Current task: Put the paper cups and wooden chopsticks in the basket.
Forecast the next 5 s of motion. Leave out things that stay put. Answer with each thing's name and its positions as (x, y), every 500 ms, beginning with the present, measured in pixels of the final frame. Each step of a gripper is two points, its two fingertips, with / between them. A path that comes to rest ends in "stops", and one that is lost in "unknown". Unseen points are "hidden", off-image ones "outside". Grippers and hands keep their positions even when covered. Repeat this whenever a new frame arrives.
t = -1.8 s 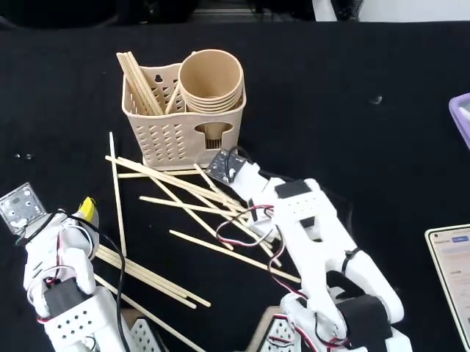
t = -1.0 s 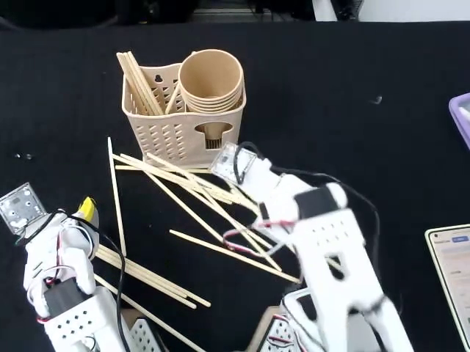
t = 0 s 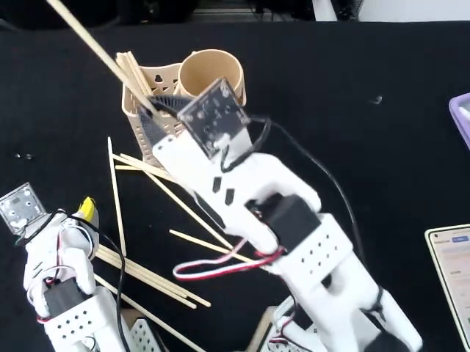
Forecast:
wooden chopstick: (110, 62) (97, 29) (107, 13) (114, 24) (120, 41) (122, 53) (132, 79) (148, 103) stops
wooden chopstick: (187, 154) (151, 102) (148, 74) (151, 80) (153, 94) (155, 100) (159, 101) stops
right gripper: (138, 109)/(148, 98) (101, 49)/(114, 40) (103, 19)/(115, 13) (115, 39)/(127, 34) (128, 70)/(139, 65) (133, 84)/(145, 77) (138, 88)/(153, 78) (150, 130)/(163, 117) (169, 246)/(179, 228) (174, 293)/(182, 273) (169, 294)/(178, 273)

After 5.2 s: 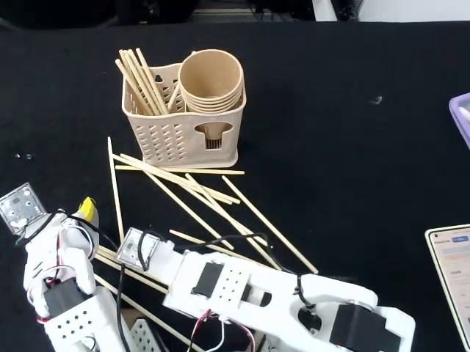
wooden chopstick: (117, 197) (117, 197) (117, 197) (117, 197) (118, 194) (121, 190) (123, 186) stops
wooden chopstick: (149, 273) (149, 272) (148, 271) (145, 269) (152, 265) (165, 260) (175, 255) stops
wooden chopstick: (131, 267) (131, 267) (131, 267) (131, 267) (144, 266) (166, 264) (183, 263) stops
left gripper: (82, 202)/(89, 197) (82, 203)/(88, 197) (79, 203)/(86, 198) (66, 206)/(72, 201) (60, 208)/(66, 202) stops
right gripper: (167, 295)/(176, 273) (165, 294)/(173, 272) (163, 289)/(170, 270) (157, 284)/(161, 272) (167, 280)/(170, 271) (187, 278)/(191, 269) (202, 275)/(206, 266) (196, 272)/(201, 260) (189, 268)/(195, 254) (186, 268)/(193, 252) (184, 265)/(187, 256)

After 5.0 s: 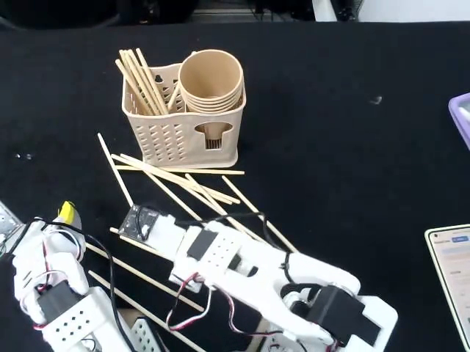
wooden chopstick: (174, 254) (173, 232) (163, 157) (141, 47) (138, 70) (147, 98) (151, 105) stops
wooden chopstick: (182, 261) (184, 243) (174, 173) (150, 66) (143, 86) (144, 115) (143, 122) stops
left gripper: (60, 208)/(66, 202) (60, 208)/(66, 202) (60, 208)/(66, 202) (61, 207)/(67, 201) (62, 207)/(68, 201) (62, 207)/(68, 201) (53, 207)/(59, 200) (39, 206)/(45, 200) (32, 205)/(37, 198) (25, 210)/(29, 203) (27, 214)/(32, 208)
right gripper: (184, 265)/(187, 256) (182, 244)/(186, 235) (167, 172)/(175, 162) (138, 60)/(152, 50) (132, 63)/(147, 52) (154, 143)/(172, 127) (167, 234)/(182, 215) (170, 308)/(177, 285) (170, 334)/(175, 308) (170, 334)/(176, 304) (164, 325)/(171, 294)

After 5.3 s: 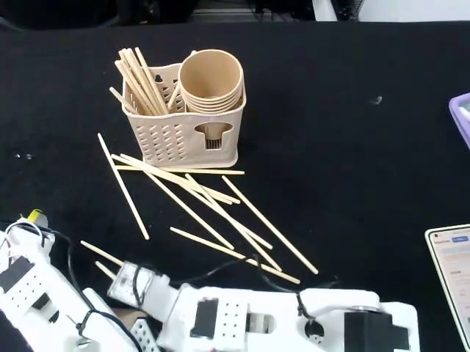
wooden chopstick: (143, 122) (143, 122) (143, 122) (143, 122) (143, 122) (143, 122) (143, 122) (143, 122) (143, 122) (146, 110) (146, 110)
wooden chopstick: (142, 276) (149, 265) (149, 265) (149, 265) (160, 265) (169, 251) (176, 153) (154, 66) (144, 48) (166, 101) (166, 101)
wooden chopstick: (151, 305) (162, 281) (162, 281) (162, 281) (176, 278) (187, 265) (187, 172) (158, 82) (148, 63) (154, 103) (154, 103)
left gripper: (29, 216)/(35, 210) (29, 216)/(35, 210) (29, 216)/(35, 210) (29, 216)/(35, 210) (29, 216)/(35, 210) (29, 216)/(35, 210) (29, 216)/(35, 210) (29, 216)/(35, 210) (29, 216)/(35, 210) (32, 216)/(41, 208) (73, 214)/(107, 203)
right gripper: (160, 318)/(167, 287) (170, 289)/(178, 274) (156, 293)/(164, 267) (156, 284)/(163, 268) (170, 277)/(174, 268) (176, 261)/(181, 254) (175, 164)/(187, 154) (147, 72)/(162, 62) (134, 48)/(147, 39) (145, 56)/(167, 38) (260, 160)/(288, 154)

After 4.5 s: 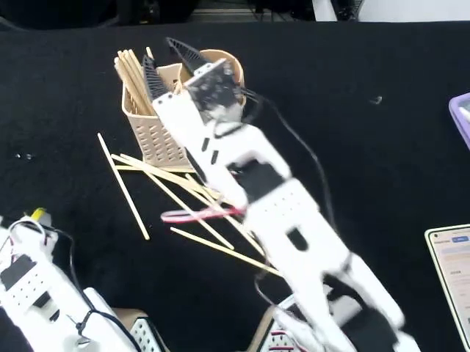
wooden chopstick: (123, 186) (123, 186) (123, 186) (122, 186) (81, 198) (60, 158) (63, 96) (96, 56) (124, 60) (145, 90) (153, 102)
left gripper: (32, 216)/(41, 208) (73, 214)/(107, 203) (101, 202)/(138, 191) (109, 195)/(131, 187) (78, 199)/(84, 197) (58, 166)/(64, 164) (65, 107)/(74, 104) (95, 59)/(105, 56) (112, 46)/(126, 42) (118, 54)/(139, 48) (138, 127)/(164, 125)
right gripper: (145, 56)/(167, 38) (260, 160)/(288, 154) (269, 199)/(288, 195) (268, 202)/(286, 198) (268, 202)/(286, 198) (268, 202)/(286, 198) (268, 202)/(286, 198) (268, 202)/(286, 198) (268, 202)/(286, 198) (268, 202)/(286, 198) (293, 197)/(312, 196)

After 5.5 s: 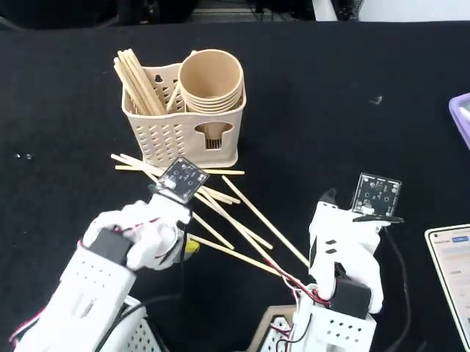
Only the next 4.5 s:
wooden chopstick: (180, 170) (180, 170) (180, 170) (180, 170) (181, 169) (183, 169) (184, 168) (189, 172) (186, 183) (186, 183)
wooden chopstick: (172, 180) (172, 180) (171, 180) (170, 181) (171, 180) (173, 179) (175, 177) (188, 185) (184, 192) (184, 192)
wooden chopstick: (180, 178) (180, 178) (180, 178) (179, 180) (180, 179) (182, 178) (183, 177) (190, 182) (188, 188) (188, 188)
wooden chopstick: (186, 207) (186, 207) (186, 207) (183, 208) (183, 207) (183, 207) (183, 207) (180, 214) stops
wooden chopstick: (217, 212) (217, 212) (217, 212) (217, 213) (214, 214) (211, 216) (208, 218) (210, 229) stops
wooden chopstick: (233, 221) (233, 221) (233, 221) (231, 224) (226, 229) (221, 233) (217, 238) (218, 251) (209, 254) (209, 254)
wooden chopstick: (234, 255) (234, 255) (234, 255) (234, 255) (229, 261) (223, 267) (217, 274) (201, 290) stops
left gripper: (167, 246)/(198, 248) (200, 229)/(241, 217) (197, 222)/(236, 205) (198, 222)/(228, 208) (197, 221)/(222, 210) (196, 221)/(216, 212) (195, 220)/(210, 213) (197, 229)/(211, 224) (182, 223)/(220, 210) (147, 202)/(187, 187)
right gripper: (334, 188)/(355, 192) (336, 186)/(357, 191) (336, 186)/(357, 191) (336, 186)/(357, 191) (336, 186)/(357, 191) (336, 186)/(357, 191) (336, 186)/(357, 191) (336, 186)/(357, 191) (336, 186)/(357, 191) (314, 188)/(335, 190)

